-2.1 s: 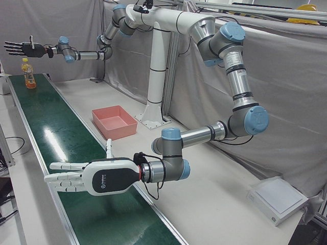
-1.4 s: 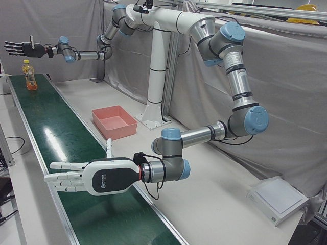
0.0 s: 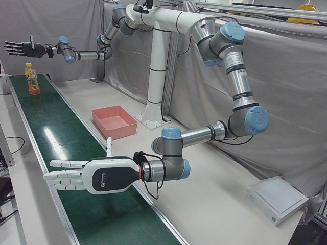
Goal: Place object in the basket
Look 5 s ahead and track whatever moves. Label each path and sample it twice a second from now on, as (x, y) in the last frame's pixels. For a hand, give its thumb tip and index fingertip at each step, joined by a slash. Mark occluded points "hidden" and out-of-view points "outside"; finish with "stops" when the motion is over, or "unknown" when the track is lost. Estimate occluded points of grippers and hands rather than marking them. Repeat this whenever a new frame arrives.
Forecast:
orange drink bottle with yellow cap: (32, 80) (33, 81) (34, 83) (35, 84) (36, 86) (37, 87) (38, 89) (39, 90) (40, 92) (41, 94) (42, 96)

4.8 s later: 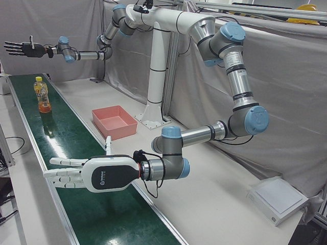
orange drink bottle with yellow cap: (42, 95) (43, 97) (45, 99) (46, 101) (47, 104) (48, 106) (50, 108) (51, 110) (53, 113) (55, 116) (56, 118)
right robot hand: (109, 137)/(51, 161) (109, 137)/(51, 161) (109, 136)/(51, 160) (107, 135)/(49, 159) (103, 132)/(44, 154) (98, 129)/(39, 150) (91, 125)/(32, 144) (82, 119)/(26, 135) (79, 115)/(24, 128) (78, 112)/(26, 124) (77, 111)/(28, 121)

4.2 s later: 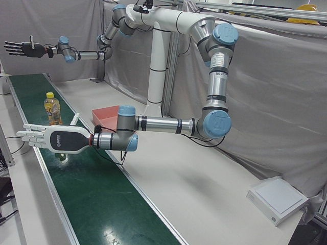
orange drink bottle with yellow cap: (54, 114) (55, 117) (57, 119) (58, 121) (59, 118) (61, 109) (74, 102) (88, 96) (99, 94) (109, 98) (113, 107)
right robot hand: (78, 113)/(24, 126) (78, 112)/(26, 123) (77, 111)/(29, 121) (75, 112)/(38, 119) (73, 111)/(46, 115) (70, 106)/(52, 107) (83, 99)/(66, 100) (95, 93)/(80, 93) (106, 92)/(92, 91) (116, 96)/(101, 94) (123, 95)/(100, 93)

